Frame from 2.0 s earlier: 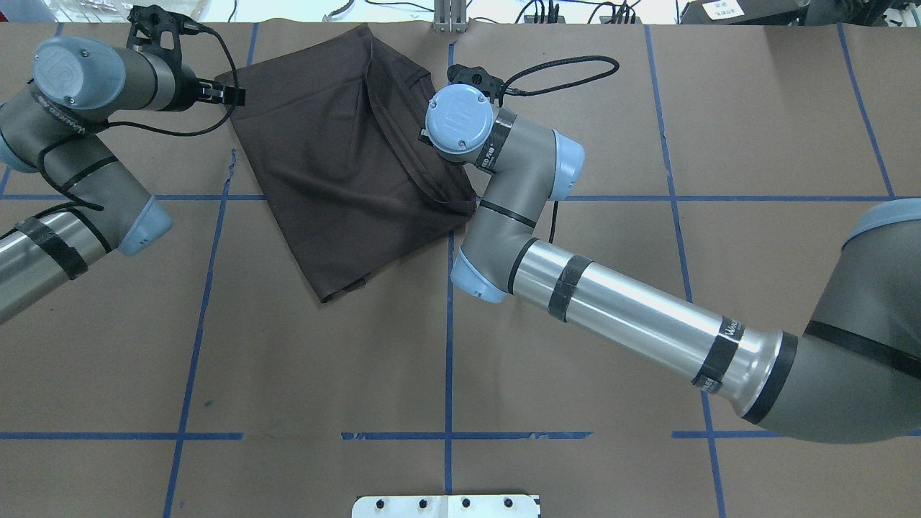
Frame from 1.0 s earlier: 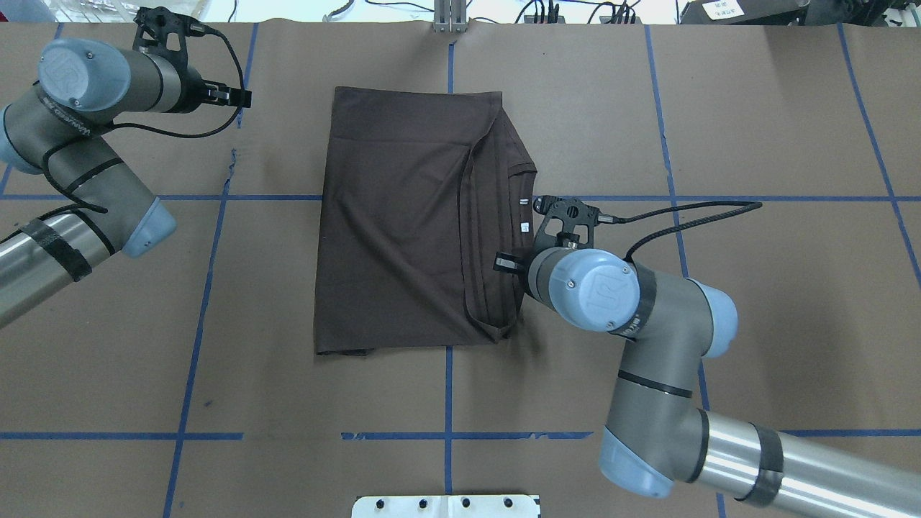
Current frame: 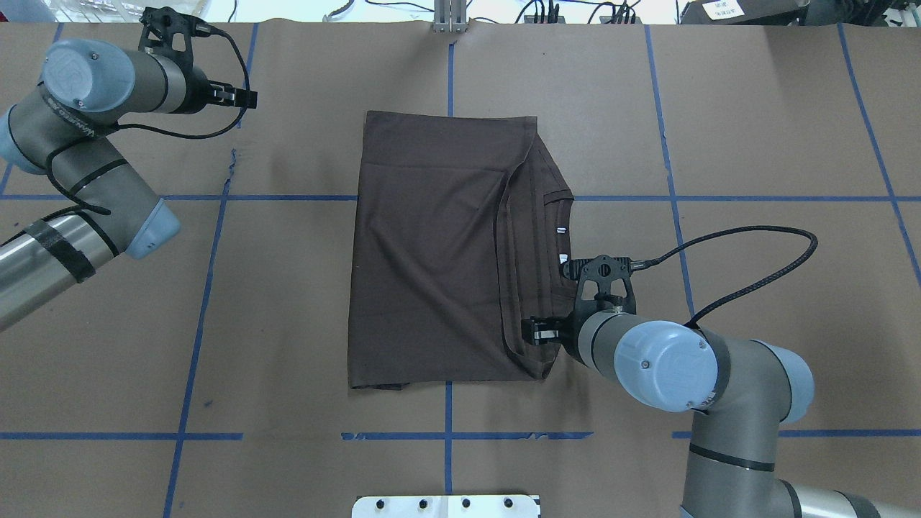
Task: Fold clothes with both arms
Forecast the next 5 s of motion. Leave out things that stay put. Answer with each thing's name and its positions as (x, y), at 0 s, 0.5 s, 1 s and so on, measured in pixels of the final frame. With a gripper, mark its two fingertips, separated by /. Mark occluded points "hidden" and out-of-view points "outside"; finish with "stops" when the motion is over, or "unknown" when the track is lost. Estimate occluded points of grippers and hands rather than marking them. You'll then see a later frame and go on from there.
dark brown shirt: (455, 252) (455, 252) (455, 252) (455, 252) (459, 253) (465, 255) (469, 257) stops
robot's left gripper: (206, 88)/(254, 99) (205, 89)/(253, 99) (205, 90)/(253, 100) (205, 90)/(253, 101) (205, 91)/(253, 102) (206, 93)/(254, 104) (206, 93)/(254, 104) (213, 92)/(261, 102) (253, 147)/(299, 146) (308, 282)/(341, 267) (349, 362)/(379, 345)
robot's right gripper: (536, 321)/(578, 318) (511, 333)/(549, 316) (505, 342)/(530, 327) (510, 352)/(526, 342) (520, 343)/(520, 343) (556, 344)/(556, 344) (572, 360)/(572, 360) (547, 354)/(586, 344) (551, 299)/(603, 295) (559, 270)/(611, 275) (565, 263)/(616, 269)

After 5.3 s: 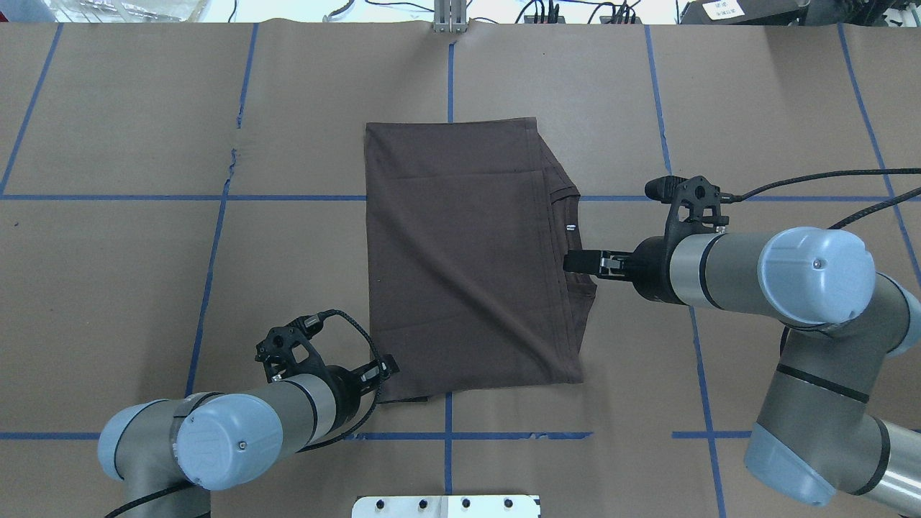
robot's left gripper: (365, 382)/(393, 365) (371, 387)/(399, 371) (379, 386)/(401, 373) (385, 385)/(401, 375) (396, 388)/(397, 388) (399, 390)/(399, 389) (404, 390)/(405, 389) (408, 390)/(409, 389) stops
robot's right gripper: (566, 262)/(617, 269) (568, 262)/(619, 269) (570, 263)/(621, 269) (570, 263)/(621, 269) (572, 260)/(622, 270) (539, 272)/(577, 291) (537, 302)/(575, 318) (547, 318)/(585, 330) (556, 325)/(593, 337) (557, 332)/(592, 343) (562, 337)/(597, 348)

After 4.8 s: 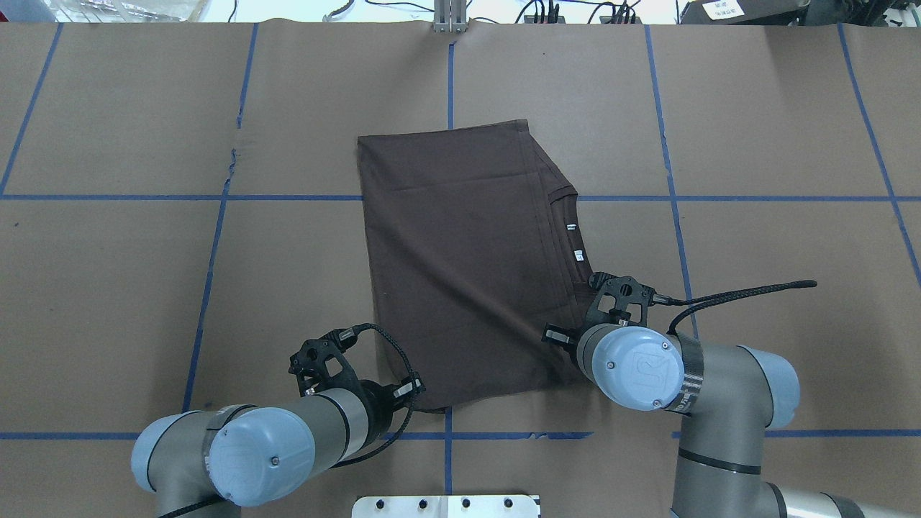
dark brown shirt: (475, 266) (475, 266) (474, 268) (473, 271) (462, 297) (451, 316) (449, 303) (448, 292) (450, 290) stops
robot's left gripper: (412, 390)/(413, 390) (412, 390)/(413, 390) (412, 390)/(413, 389) (413, 373)/(414, 373) (376, 361)/(377, 361) (345, 361)/(346, 361) (351, 283)/(352, 283) (355, 242)/(357, 242) stops
robot's right gripper: (561, 336)/(596, 347) (564, 340)/(593, 349) (570, 344)/(572, 345) (559, 341)/(561, 342) (557, 362)/(560, 364) (566, 383)/(569, 384) (550, 342)/(552, 343) (530, 284)/(532, 285) (519, 255)/(521, 256) stops

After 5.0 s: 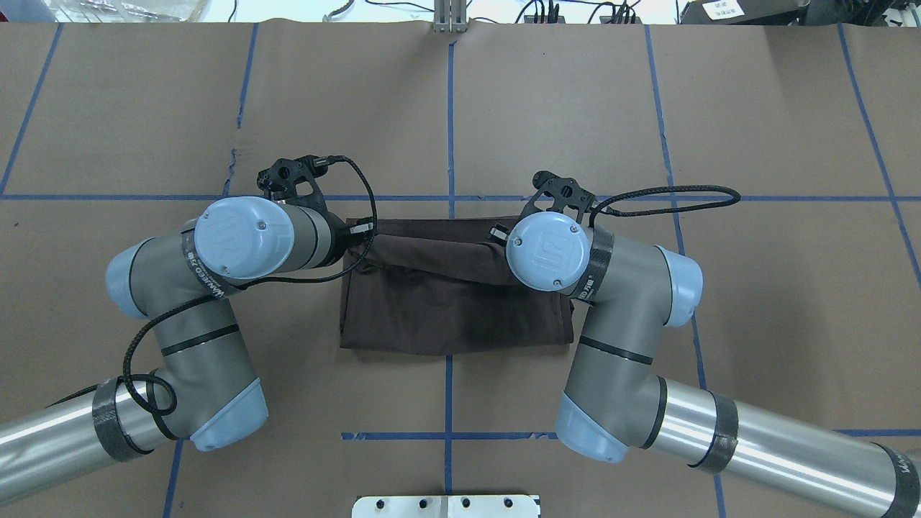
robot's left gripper: (355, 239)/(357, 238) (340, 231)/(365, 228) (316, 218)/(370, 216) (317, 219)/(371, 218) (316, 219)/(370, 218) (316, 219)/(370, 218) (316, 219)/(370, 218) (316, 219)/(370, 217) (317, 221)/(371, 218) (321, 228)/(375, 224) (336, 234)/(387, 231)
robot's right gripper: (523, 249)/(525, 250) (509, 241)/(536, 251) (472, 256)/(526, 268) (462, 280)/(515, 279) (459, 286)/(511, 285) (453, 290)/(505, 293) (456, 289)/(507, 292) (468, 266)/(519, 269) (479, 213)/(528, 218) (487, 160)/(536, 169) (500, 145)/(552, 153)

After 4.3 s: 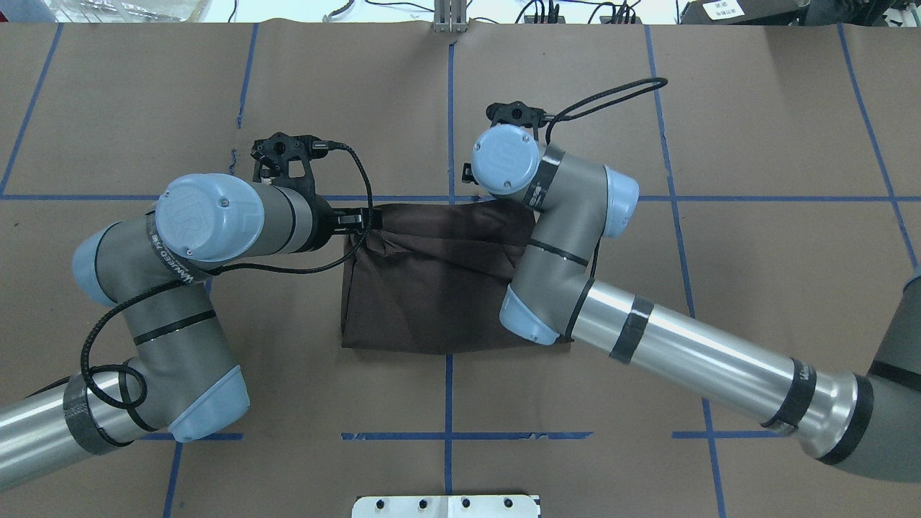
robot's left gripper: (319, 224)/(373, 221) (330, 232)/(383, 229) (337, 236)/(388, 233) (341, 249)/(392, 248) (345, 264)/(396, 263) (337, 234)/(387, 232) (321, 190)/(370, 189) (308, 151)/(358, 153) stops
robot's right gripper: (485, 182)/(533, 189) (493, 146)/(543, 154) (510, 149)/(562, 157) (512, 150)/(564, 158) (512, 150)/(564, 158) (511, 150)/(564, 158) (506, 152)/(559, 160) (472, 185)/(525, 193) (428, 239)/(481, 249) (417, 254)/(469, 267) (428, 256)/(479, 268)

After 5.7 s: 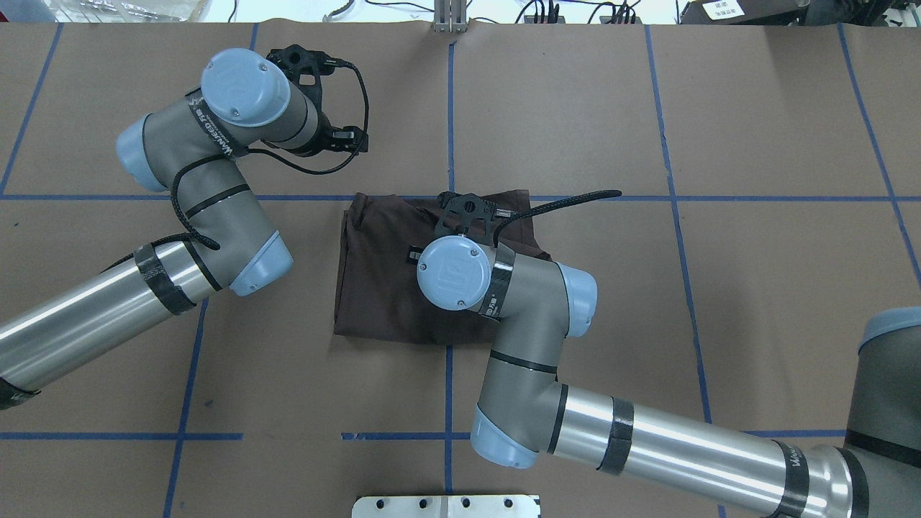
robot's left gripper: (306, 146)/(356, 149) (305, 147)/(356, 149) (300, 150)/(351, 152) (303, 152)/(355, 154) (261, 175)/(314, 182) (108, 167)/(166, 189) outside outside outside outside outside
robot's right gripper: (430, 257)/(479, 269) (443, 240)/(492, 253) (482, 189)/(530, 200) (492, 147)/(541, 157) (578, 144)/(633, 146) (801, 152)/(861, 139) outside outside outside outside outside

